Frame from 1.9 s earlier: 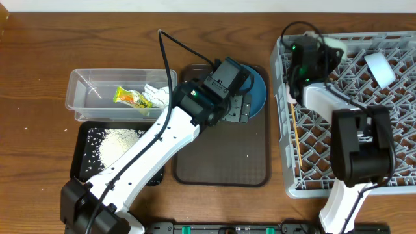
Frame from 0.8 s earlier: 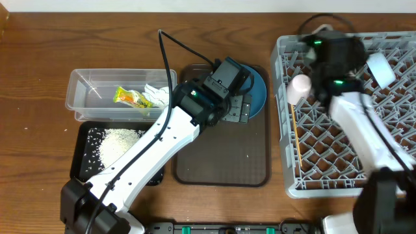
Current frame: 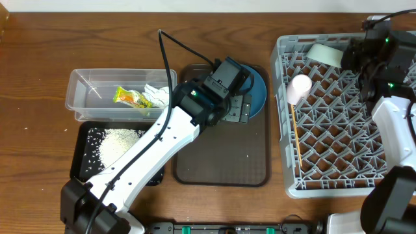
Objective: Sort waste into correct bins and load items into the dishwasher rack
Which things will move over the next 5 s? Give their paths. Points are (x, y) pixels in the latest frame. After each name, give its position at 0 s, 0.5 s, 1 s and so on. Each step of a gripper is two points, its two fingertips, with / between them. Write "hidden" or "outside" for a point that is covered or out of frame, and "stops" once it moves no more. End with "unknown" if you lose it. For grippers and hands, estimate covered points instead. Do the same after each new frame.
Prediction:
dark blue plate: (235, 92) (235, 92) (235, 92) (235, 92) (235, 92) (235, 92) (235, 92) (235, 93) (243, 101) (236, 103) (224, 106)
robot's left gripper: (210, 103)/(243, 107) (210, 103)/(243, 107) (210, 103)/(243, 107) (212, 83)/(245, 91) (102, 77)/(149, 78) (80, 91)/(130, 91) stops
robot's right gripper: (352, 39)/(352, 39) (339, 47)/(339, 47) (340, 64)/(341, 64) (285, 94)/(291, 95) (228, 105)/(240, 101) (215, 118)/(225, 108) (224, 122)/(229, 116) (226, 124)/(229, 121) (224, 127)/(224, 126) (222, 128)/(222, 128) (209, 104)/(209, 104)

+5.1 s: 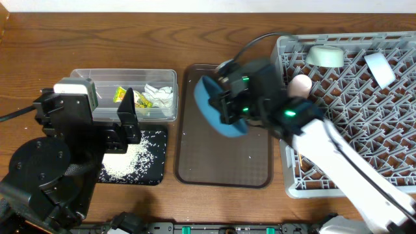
dark blue plate: (222, 107) (275, 108) (329, 110) (346, 104) (332, 93) (339, 99) (342, 102) (342, 104) (355, 112) (357, 115) (357, 118)
robot's right gripper: (214, 99)/(214, 99) (295, 71)/(295, 71) (339, 82)/(339, 82) (347, 75)/(347, 75) (343, 76)/(343, 76) (350, 84)/(350, 84) (357, 84)/(357, 84) (360, 91)/(360, 91) (391, 99)/(389, 103) outside outside/(415, 107)

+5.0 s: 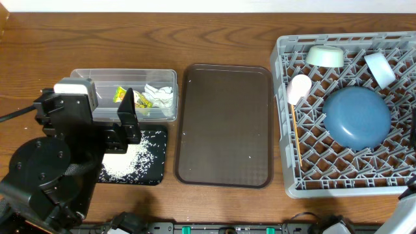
robot's right gripper: outside/(415, 107) (349, 76)/(368, 87) (326, 83)/(364, 86) (326, 89)/(364, 91) (329, 90)/(368, 93) (336, 135)/(389, 127) (329, 148)/(377, 143) (316, 127)/(358, 122) (303, 129)/(339, 126) (298, 134)/(333, 132) (298, 134)/(333, 132)

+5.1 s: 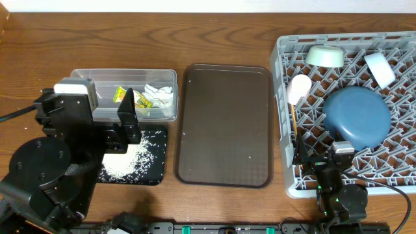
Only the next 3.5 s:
robot's left gripper: (80, 91)/(130, 91) (81, 104)/(129, 103) (117, 122)/(152, 123) (122, 125)/(155, 127) (124, 133)/(155, 133) (116, 134)/(147, 132) stops

